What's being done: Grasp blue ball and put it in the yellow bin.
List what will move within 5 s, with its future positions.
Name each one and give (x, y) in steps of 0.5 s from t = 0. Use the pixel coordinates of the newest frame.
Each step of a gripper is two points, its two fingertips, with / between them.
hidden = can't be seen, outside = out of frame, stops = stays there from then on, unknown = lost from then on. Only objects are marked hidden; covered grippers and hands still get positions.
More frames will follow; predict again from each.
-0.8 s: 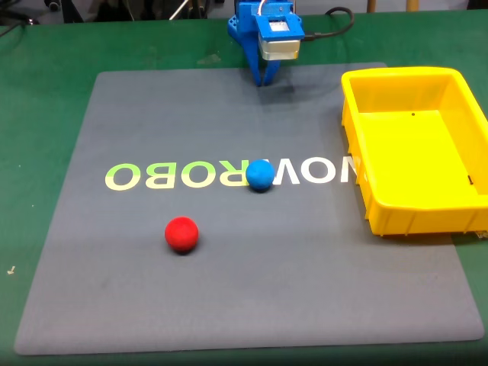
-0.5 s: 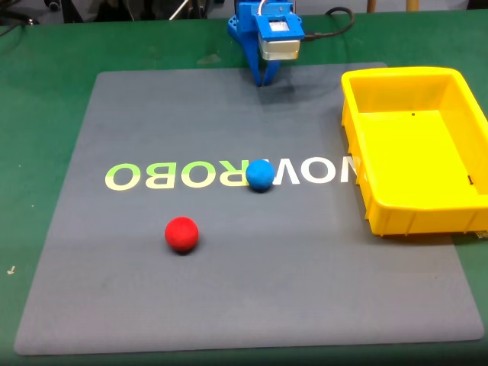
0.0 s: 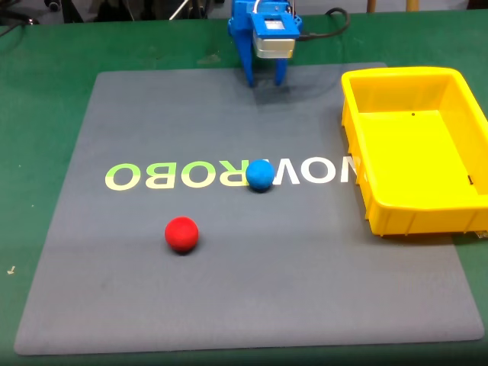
blue ball: (260, 174) (260, 174) (260, 174) (260, 174) (260, 174) (256, 175) (305, 127) (419, 82) (432, 75) (441, 110) (451, 145)
blue robot gripper: (251, 85)/(278, 84) (241, 73)/(283, 72) (235, 113)/(282, 112) (235, 162)/(282, 161) (241, 178)/(286, 179) (242, 187)/(271, 186) (292, 140)/(321, 138) (409, 98)/(435, 91) (419, 94)/(447, 84) (355, 88)/(375, 82) (291, 82)/(303, 79)

